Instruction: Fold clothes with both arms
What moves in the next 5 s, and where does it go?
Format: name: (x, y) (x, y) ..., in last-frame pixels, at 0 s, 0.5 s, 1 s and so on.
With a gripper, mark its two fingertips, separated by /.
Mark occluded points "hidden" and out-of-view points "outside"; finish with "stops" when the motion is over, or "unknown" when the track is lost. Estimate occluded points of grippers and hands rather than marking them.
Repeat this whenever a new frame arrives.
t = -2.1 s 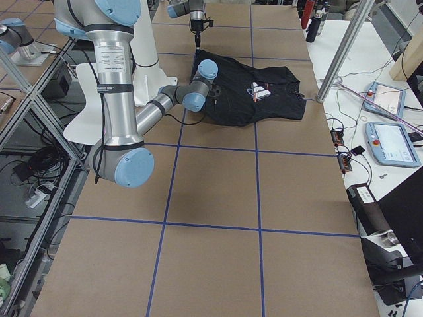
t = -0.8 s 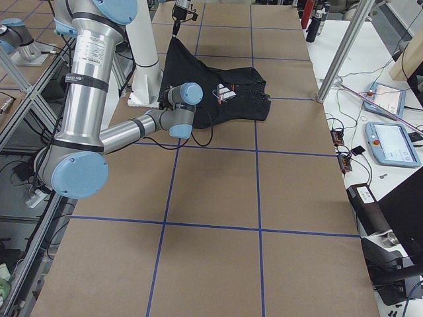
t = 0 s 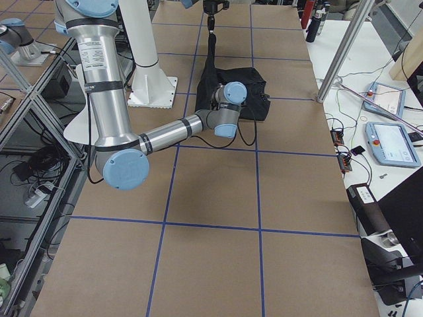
black T-shirt: (231, 90) (233, 91) (236, 92) (239, 93) (240, 93) stops
robot's left gripper: (210, 38)/(210, 38) (236, 41)/(236, 41) (248, 51)/(249, 51) (252, 58)/(252, 58) (253, 59)/(253, 59) (253, 59)/(254, 59) (254, 57)/(256, 58) (255, 52)/(259, 55) (254, 47)/(258, 51) (253, 43)/(257, 45) (252, 40)/(255, 43)
robot's right gripper: (211, 99)/(211, 100) (237, 102)/(237, 102) (251, 107)/(251, 107) (257, 113)/(257, 114) (259, 118)/(259, 118) (260, 115)/(260, 115) (261, 112)/(260, 113) (265, 105)/(260, 117) (252, 98)/(245, 113) (232, 101)/(225, 114) (223, 100)/(216, 113)

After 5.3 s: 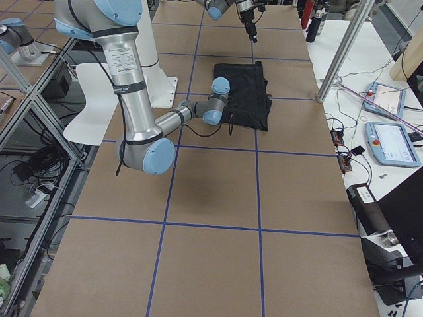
black T-shirt: (241, 96) (241, 96) (241, 96) (241, 96) (233, 96) (221, 96) (210, 97) (202, 97) (197, 98) stops
robot's left gripper: (252, 40)/(255, 42) (251, 40)/(255, 42) (251, 40)/(255, 42) (251, 40)/(255, 42) (251, 40)/(255, 43) (251, 41)/(255, 43) (251, 42)/(255, 45) (250, 45)/(253, 48) (242, 47)/(245, 50) (224, 56)/(228, 60) (215, 60)/(218, 63)
robot's right gripper: (222, 105)/(215, 118) (222, 108)/(215, 121) (220, 109)/(214, 122) (218, 113)/(215, 119) (210, 109)/(210, 109) (189, 96)/(189, 97) (164, 83)/(164, 84) (167, 82)/(165, 87) (189, 81)/(182, 95) (205, 84)/(199, 99) (209, 84)/(202, 99)

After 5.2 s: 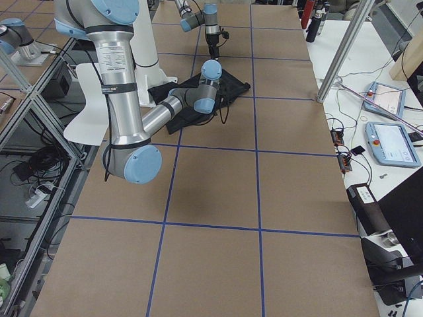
black T-shirt: (197, 98) (197, 98) (197, 98) (197, 98) (197, 98) (200, 97) (205, 96) (210, 95) (225, 91) (235, 90) (239, 90)
robot's left gripper: (213, 61)/(216, 64) (210, 65)/(213, 68) (210, 66)/(213, 69) (210, 67)/(213, 70) (211, 68)/(213, 71) (212, 70)/(212, 70) (216, 67)/(216, 67) (231, 67)/(231, 67) (253, 70)/(253, 70) (271, 73)/(272, 73) (277, 73)/(277, 73)
robot's right gripper: (210, 84)/(203, 99) (211, 84)/(203, 99) (211, 85)/(204, 100) (212, 85)/(204, 100) (212, 84)/(205, 99) (212, 84)/(205, 99) (213, 85)/(205, 100) (214, 86)/(207, 101) (216, 87)/(208, 102) stops

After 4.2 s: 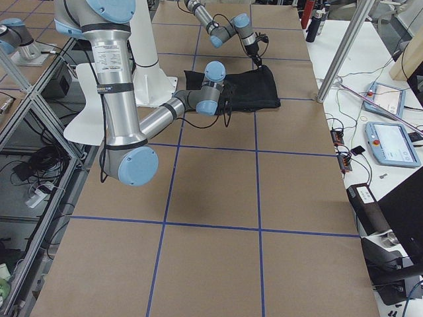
black T-shirt: (232, 90) (237, 90) (241, 90) (246, 90) stops
robot's left gripper: (260, 70)/(261, 70) (274, 74)/(275, 74) (278, 72)/(278, 72) (281, 67)/(283, 69) (285, 51)/(290, 53) (275, 41)/(278, 42) (266, 38)/(268, 39) stops
robot's right gripper: (216, 87)/(208, 102) (217, 88)/(209, 102) (219, 88)/(211, 103) (220, 87)/(213, 102) (225, 84)/(219, 99) (226, 80)/(225, 95) (217, 86)/(220, 98) (214, 92)/(217, 102) (211, 97)/(214, 106) (213, 104)/(214, 106) (216, 110)/(216, 111)

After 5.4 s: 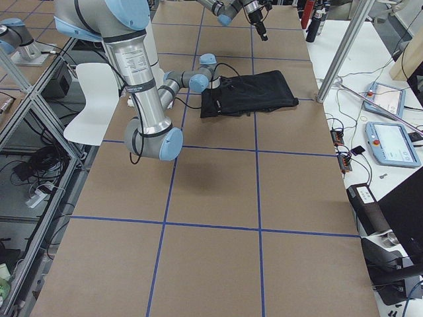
robot's right gripper: (219, 113)/(219, 114) (221, 110)/(224, 115) (221, 107)/(225, 115) (222, 108)/(227, 116) (231, 115)/(236, 123) (239, 117)/(245, 126) (240, 102)/(247, 111) (235, 98)/(242, 106) (232, 103)/(240, 110) (232, 107)/(239, 114) (233, 108)/(240, 115)

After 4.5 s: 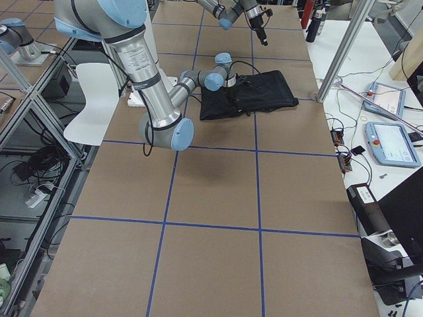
robot's right gripper: (232, 107)/(239, 114) (233, 108)/(239, 115) (235, 110)/(242, 117) (236, 109)/(242, 116) (232, 107)/(239, 114) (231, 108)/(238, 115) (230, 110)/(237, 116) (232, 110)/(239, 117) (234, 111)/(241, 118) (238, 114)/(245, 121) (239, 120)/(246, 127)

